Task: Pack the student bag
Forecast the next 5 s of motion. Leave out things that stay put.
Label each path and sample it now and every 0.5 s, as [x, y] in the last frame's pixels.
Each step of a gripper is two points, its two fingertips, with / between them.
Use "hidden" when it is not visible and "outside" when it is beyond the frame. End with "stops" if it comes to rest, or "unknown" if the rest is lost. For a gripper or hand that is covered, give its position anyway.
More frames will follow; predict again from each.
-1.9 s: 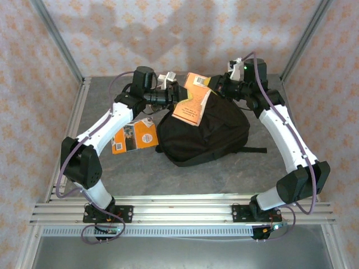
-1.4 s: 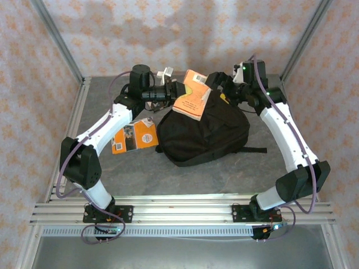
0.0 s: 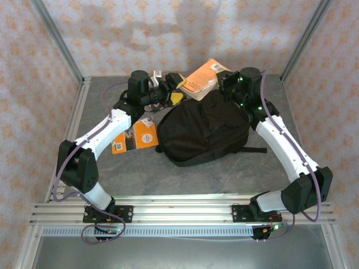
light orange paperback book: [206, 78] [207, 79] [187, 88] [166, 102] [153, 114] [139, 126] [136, 129] [141, 125] [145, 121] [144, 114] [139, 106]
robot's left gripper: [182, 94]/[185, 81] [191, 90]/[192, 78] [184, 90]/[184, 87] [135, 122]/[137, 120] [125, 145]/[128, 143] [128, 141]/[131, 139] [128, 128]/[131, 127] [137, 121]/[139, 119] [137, 119]/[140, 117] [146, 114]/[149, 113] [156, 104]/[158, 102]
robot's right gripper: [217, 75]/[218, 77] [216, 77]/[216, 79] [227, 73]/[231, 87] [195, 108]/[209, 113] [170, 128]/[188, 124] [195, 120]/[206, 117] [202, 112]/[202, 112] [210, 107]/[210, 107] [207, 104]/[207, 104] [203, 100]/[203, 100] [207, 100]/[207, 100]

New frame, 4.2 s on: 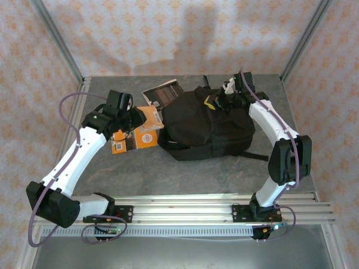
light orange paperback book: [147, 119] [142, 111] [138, 102] [150, 101] [166, 98] [181, 102] [188, 107] [184, 111] [180, 116] [191, 118] [202, 120]
black backpack: [206, 124] [205, 122] [205, 121] [205, 120] [205, 120] [206, 121] [206, 122] [213, 124] [223, 127] [222, 128] [220, 129]
black book with white lettering: hidden hidden [188, 128] [188, 128] [189, 129] [189, 129] [189, 129] [195, 129] [203, 128] [202, 132] [200, 135]
robot's left gripper: [140, 120]/[143, 118] [151, 109]/[154, 107] [144, 98]/[146, 97] [144, 109]/[147, 107] [159, 99]/[160, 97] [174, 106]/[175, 104] [179, 110]/[180, 108] [174, 107]/[176, 106] [172, 120]/[174, 119] [184, 114]/[186, 113] [194, 121]/[196, 119]
robot's right gripper: [206, 103]/[206, 103] [204, 100]/[204, 100] [208, 100]/[208, 100] [207, 98]/[207, 98] [209, 97]/[209, 97] [218, 83]/[226, 92] [213, 98]/[223, 104] [219, 95]/[219, 95] [230, 89]/[230, 89] [229, 93]/[229, 93] [222, 91]/[222, 91]

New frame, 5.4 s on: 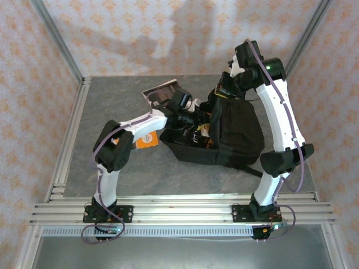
light orange paperback book: [215, 123] [213, 133] [213, 136] hidden hidden hidden hidden hidden hidden hidden hidden
bright orange book with photo stripe: [134, 136] [134, 136] [134, 136] [134, 136] [134, 136] [136, 134] [138, 134] [139, 134] [138, 129] [137, 125] [137, 124]
robot's left gripper: [208, 125]/[211, 123] [188, 123]/[200, 118] [136, 125]/[151, 118] [97, 137]/[109, 126] [108, 140]/[118, 130] [114, 143]/[121, 136] [117, 142]/[124, 137] [115, 142]/[126, 132] [119, 159]/[126, 142] [126, 151]/[128, 135] [129, 147]/[131, 135]
robot's right gripper: [218, 93]/[218, 93] [231, 95]/[231, 95] [205, 98]/[217, 95] [164, 98]/[182, 92] [152, 124]/[165, 124] [148, 128]/[158, 129] [158, 129]/[158, 129] [159, 126]/[159, 126] [159, 128]/[159, 128] [156, 127]/[156, 127] [153, 129]/[153, 129]

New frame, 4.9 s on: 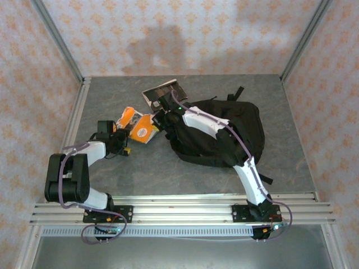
bright orange book with photo stripe: [137, 125] [139, 120] [136, 114] [144, 101] [161, 89] [170, 87] [171, 82] [177, 84] [181, 89] [182, 95] [184, 97]
robot's left gripper: [129, 148]/[130, 134] [130, 133]/[131, 131] [123, 117]/[123, 116] [133, 99]/[133, 99] [149, 86]/[149, 86] [160, 79]/[160, 79] [161, 71]/[161, 71] [161, 79]/[161, 79] [161, 88]/[161, 88] [160, 93]/[160, 93] [160, 98]/[161, 96]
robot's right gripper: [154, 128]/[154, 128] [153, 129]/[153, 129] [160, 115]/[173, 120] [185, 101]/[201, 107] [188, 99]/[198, 113] [176, 87]/[175, 105] [174, 80]/[165, 97] [186, 74]/[179, 85] [186, 80]/[183, 86] [193, 79]/[189, 92] [192, 92]/[191, 94]

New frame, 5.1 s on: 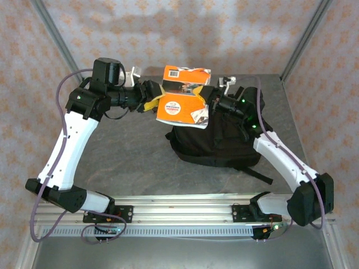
bright orange book with photo stripe: [184, 97] [191, 87] [194, 81] [193, 80] [191, 78] [191, 78] [184, 84] [175, 92] [165, 101] [163, 102] [170, 103]
robot's left gripper: [158, 101]/[164, 93] [154, 98]/[160, 83] [166, 99]/[173, 85] [181, 86]/[181, 85] [178, 85]/[180, 82] [178, 86]/[179, 83] [178, 89]/[179, 87] [137, 107]/[139, 107] [149, 111]/[150, 110] [159, 108]/[160, 107] [165, 105]/[166, 104]
robot's right gripper: [194, 91]/[193, 93] [203, 85]/[203, 87] [202, 81]/[202, 82] [203, 81]/[203, 83] [199, 79]/[199, 81] [200, 80]/[199, 81] [197, 84]/[197, 87] [198, 104]/[211, 111] [198, 116]/[212, 121] [198, 117]/[212, 121] [195, 114]/[213, 118]

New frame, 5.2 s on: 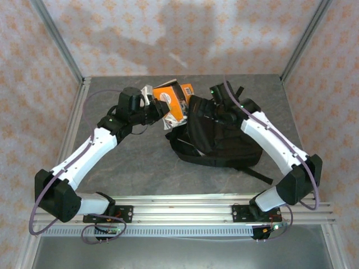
bright orange book with photo stripe: [174, 104] [187, 109] [190, 113] [190, 118] [197, 121] [211, 120] [219, 125] [220, 127] hidden hidden hidden
dark brown book: [165, 96] [165, 96] [165, 96] [165, 96] [165, 96] [165, 96] [165, 96] [165, 96] [162, 100] [153, 112] [148, 119]
robot's left gripper: [169, 108]/[170, 107] [183, 112]/[184, 111] [184, 113]/[185, 113] [175, 122]/[176, 121] [189, 124]/[190, 123] [210, 122]/[211, 122] [201, 130]/[211, 126] [175, 103]/[176, 103] [166, 94]/[167, 94] [154, 108]/[154, 107] [139, 141]/[139, 141]
robot's right gripper: [199, 109]/[218, 116] [199, 103]/[217, 112] [214, 111]/[215, 112] [222, 104]/[222, 104] [219, 105]/[219, 105] [214, 105]/[214, 105] [215, 106]/[215, 106] [201, 117]/[211, 119] [202, 115]/[217, 118] [205, 124]/[220, 127] [191, 131]/[202, 132]

